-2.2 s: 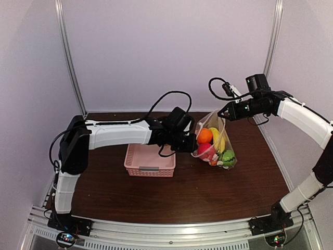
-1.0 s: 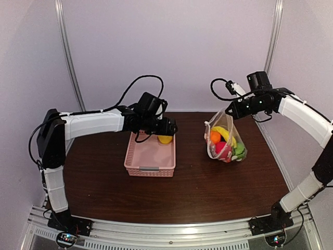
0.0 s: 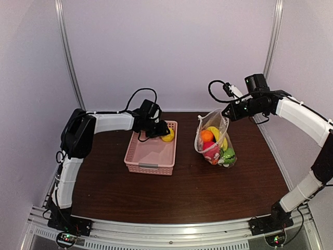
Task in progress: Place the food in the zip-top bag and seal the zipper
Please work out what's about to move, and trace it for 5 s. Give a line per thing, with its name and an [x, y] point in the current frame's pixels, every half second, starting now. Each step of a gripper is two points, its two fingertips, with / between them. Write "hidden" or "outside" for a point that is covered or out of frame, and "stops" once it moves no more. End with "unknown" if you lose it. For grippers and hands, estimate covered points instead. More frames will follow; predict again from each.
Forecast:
clear polka-dot zip-top bag: [215, 140] [215, 141] [215, 141] [214, 142] [213, 146] [215, 153] [218, 156] stops
yellow lemon: [167, 134] [161, 129] [207, 120] [211, 135] [209, 145] [219, 156] [224, 157] stops
orange fruit: [206, 136] [206, 136] [206, 136] [206, 139] hidden [202, 161] [207, 168] stops
red apple: [211, 150] [210, 150] [210, 150] [209, 153] [211, 159] [221, 167] [227, 168] stops
yellow banana: [219, 137] [219, 137] [219, 138] [220, 140] [213, 144] [197, 150] [200, 156] stops
robot's left gripper: [162, 134]/[169, 133] [155, 129]/[162, 128] [199, 116]/[206, 117] [204, 132]/[211, 132] [205, 130]/[219, 134] [182, 114]/[189, 129] [196, 155]/[198, 168] [206, 148]/[208, 158] [209, 151]/[210, 155] [207, 152]/[207, 154] [205, 152]/[206, 153]
robot's right gripper: [223, 114]/[223, 114] [223, 115]/[223, 115] [222, 115]/[222, 115] [219, 116]/[219, 116] [217, 119]/[217, 119] [220, 126]/[220, 126] [218, 130]/[218, 130] [218, 130]/[218, 130] [217, 131]/[217, 131] [230, 138]/[232, 134] [239, 148]/[240, 146]

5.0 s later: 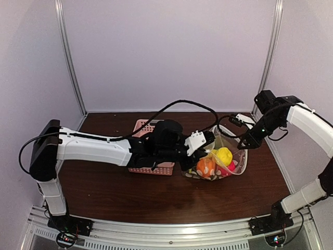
clear polka-dot zip-top bag: [217, 155] [223, 152] [225, 160] [225, 161] [226, 162] [227, 162] [227, 163] [227, 163] [228, 163] [228, 162] [242, 154]
yellow lemon: [223, 157] [219, 150] [221, 158] [222, 158] [222, 158] [223, 159] [224, 160] [225, 160] [225, 160] [227, 160] [239, 153]
orange fruit: [206, 167] [208, 163] [211, 173] [210, 173] [210, 173] [212, 175] [213, 176] [214, 176] [214, 176] [215, 175] [232, 169]
red apple: [226, 167] [232, 157] [235, 167] [235, 168] [235, 169] [236, 169] [236, 170] [236, 171] [236, 172] [237, 172] [249, 162]
yellow banana: [200, 157] [203, 154] [205, 161] [205, 162] [205, 162] [206, 165] [207, 166] [207, 167] [207, 167] [208, 166] [224, 155]
green toy vegetable: hidden [219, 170] [220, 183] [219, 183] [218, 183] [220, 184] [221, 184] [221, 184] [221, 184] [221, 184] hidden
robot's left gripper: [205, 152]/[206, 154] [198, 147]/[198, 149] [201, 154]/[202, 156] [202, 154]/[203, 155] [201, 151]/[202, 153] [203, 149]/[207, 161] [208, 154]/[211, 162] [210, 157]/[212, 163] [211, 154]/[214, 162] [218, 156]/[219, 159] [211, 142]/[211, 143]
robot's right gripper: [239, 148]/[240, 145] [251, 136]/[251, 136] [249, 137]/[251, 130] [239, 139]/[240, 129] [248, 140]/[249, 137] [246, 138]/[247, 137] [246, 138]/[246, 138] [246, 139]/[246, 138] [246, 141]/[247, 140] [246, 141]/[247, 140] [253, 134]/[253, 134]

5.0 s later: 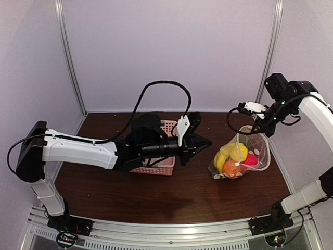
clear polka-dot zip-top bag: [241, 154] [243, 157] [243, 157] [243, 157] [240, 160] [235, 168] [232, 170] [232, 170] [232, 170] [229, 170] [224, 171]
yellow lemon: [239, 153] [242, 154] [242, 154] [242, 154] [238, 156] [234, 162] [232, 162] [232, 162] [232, 162] [230, 162] [226, 161]
orange fruit: [232, 169] [233, 170] [234, 170] [234, 170] [228, 173] [222, 176] [218, 177] [219, 177] [219, 177] [216, 176] [213, 176]
red apple: [249, 162] [250, 165] [250, 165] [250, 166] [246, 169] [244, 176] [242, 177] [242, 177] [242, 178] [240, 177] [237, 175]
yellow banana: [224, 155] [226, 156] [226, 156] [226, 156] [222, 160] [216, 167] [212, 167] [212, 167] [212, 167] [210, 166] [206, 166]
green toy vegetable: hidden hidden hidden hidden hidden [221, 192] [219, 191] [219, 191] [219, 191] [217, 191] [213, 191]
robot's left gripper: [211, 143]/[211, 143] [219, 162]/[223, 175] [236, 158]/[241, 171] [240, 162]/[242, 166] [228, 156]/[228, 156] [225, 153]/[225, 154] [221, 153]/[221, 153] [222, 154]/[222, 154] [222, 154]/[222, 154] [221, 154]/[221, 154] [211, 153]/[211, 153]
robot's right gripper: [253, 132]/[253, 132] [251, 140]/[251, 140] [250, 140]/[250, 140] [250, 140]/[250, 140] [255, 137]/[255, 137] [255, 144]/[256, 139] [238, 140]/[237, 133] [221, 146]/[220, 139] [217, 150]/[216, 143] [216, 149]/[216, 148] [217, 148]/[217, 147]

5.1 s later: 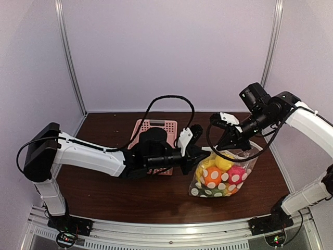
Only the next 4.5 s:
clear polka-dot zip-top bag: [223, 171] [221, 169] [220, 168] [219, 168] [219, 168] [219, 168] [219, 160] [218, 132] [222, 160] [222, 160]
yellow lemon: [225, 161] [222, 159] [221, 159] [220, 160] [220, 160] [220, 159] [221, 152] [221, 125] [219, 158] [219, 159]
orange fruit: [212, 176] [209, 174] [208, 173] [207, 173] [206, 173] [206, 173] [207, 164] [205, 132] [204, 161] [204, 163]
red apple: [236, 174] [234, 171] [234, 170] [233, 170] [233, 170] [233, 170] [233, 163] [230, 137] [233, 164] [233, 165]
yellow banana: [205, 166] [202, 163] [201, 163] [201, 163] [200, 163] [201, 163] [202, 154] [206, 123] [212, 148] [212, 150]
green toy vegetable: [212, 191] [211, 188] [210, 187] [210, 187] [210, 187] [210, 187] [210, 178] [209, 146] [217, 170] hidden
robot's left gripper: [209, 153]/[209, 153] [203, 152]/[203, 152] [202, 151]/[202, 151] [199, 152]/[199, 152] [198, 152]/[198, 152] [198, 152]/[198, 152] [204, 141]/[204, 141] [207, 111]/[207, 112] [192, 133]/[200, 143] [144, 100]/[166, 109]
robot's right gripper: [218, 148]/[218, 147] [231, 146]/[231, 145] [241, 146]/[241, 145] [247, 148]/[247, 147] [251, 148]/[251, 147] [252, 148]/[252, 147] [253, 144]/[253, 143] [251, 122]/[251, 121] [252, 149]/[255, 140] [248, 102]/[263, 95]

